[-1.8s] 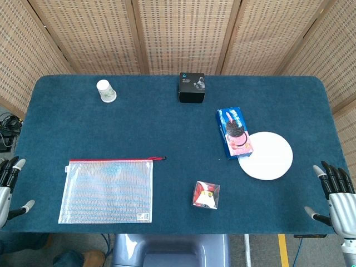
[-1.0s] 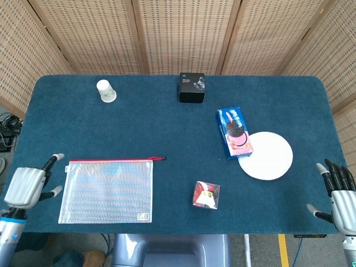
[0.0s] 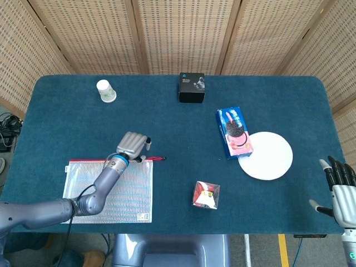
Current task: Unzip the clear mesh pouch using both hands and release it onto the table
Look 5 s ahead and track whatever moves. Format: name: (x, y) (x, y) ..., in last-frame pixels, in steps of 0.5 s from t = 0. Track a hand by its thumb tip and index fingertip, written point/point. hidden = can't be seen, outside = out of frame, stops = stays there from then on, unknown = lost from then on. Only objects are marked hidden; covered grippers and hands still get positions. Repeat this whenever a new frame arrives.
clear mesh pouch with red zipper: (107, 191) (107, 191) (107, 191) (107, 191) (107, 191) (109, 191) (116, 187) (131, 178) (147, 170) (150, 169) (151, 168)
left robot hand: (144, 158)/(148, 149) (154, 164)/(157, 155) (156, 164)/(160, 156) (157, 164)/(161, 157) (158, 164)/(161, 158) (158, 162)/(161, 157) (161, 155)/(163, 150) (168, 142)/(169, 137) (175, 133)/(176, 129) stops
right robot hand: (310, 201)/(320, 160) (311, 200)/(323, 160) (313, 200)/(325, 159) (314, 200)/(326, 159) (313, 200)/(326, 159) (313, 200)/(324, 159) (308, 194)/(319, 153) (294, 177)/(299, 134) (253, 169)/(252, 129) (216, 165)/(214, 135) (195, 159)/(194, 139)

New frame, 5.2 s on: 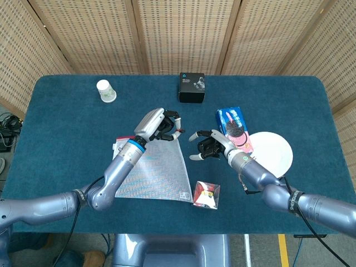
clear mesh pouch with red zipper: (151, 168) (151, 168) (151, 168) (151, 167) (151, 167) (152, 166) (152, 166) (152, 164) (155, 161) (158, 158) (163, 152)
left robot hand: (179, 133)/(179, 129) (181, 134)/(181, 129) (181, 134)/(181, 129) (180, 133)/(181, 129) (181, 134)/(181, 129) (182, 136)/(183, 131) (182, 135)/(182, 130) (179, 133)/(179, 128) (171, 129)/(171, 123) (164, 125)/(164, 120) (155, 121)/(154, 116)
right robot hand: (190, 157)/(189, 140) (184, 154)/(185, 140) (180, 150)/(181, 138) (177, 146)/(179, 135) (179, 143)/(180, 135) (182, 141)/(182, 133) (182, 141)/(182, 133) (183, 137)/(183, 131) (186, 133)/(186, 128) (189, 130)/(189, 124) (195, 123)/(195, 117)

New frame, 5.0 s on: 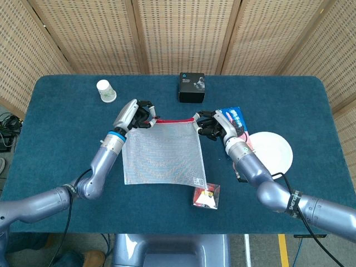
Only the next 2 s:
clear mesh pouch with red zipper: (163, 152) (172, 144) (179, 138) (181, 136) (176, 141)
left robot hand: (155, 121)/(154, 116) (134, 115)/(133, 110) (121, 112)/(120, 107) (118, 111)/(117, 107) (119, 114)/(111, 84)
right robot hand: (195, 123)/(195, 117) (208, 116)/(209, 111) (218, 111)/(219, 106) (222, 111)/(222, 105) (225, 122)/(236, 94)

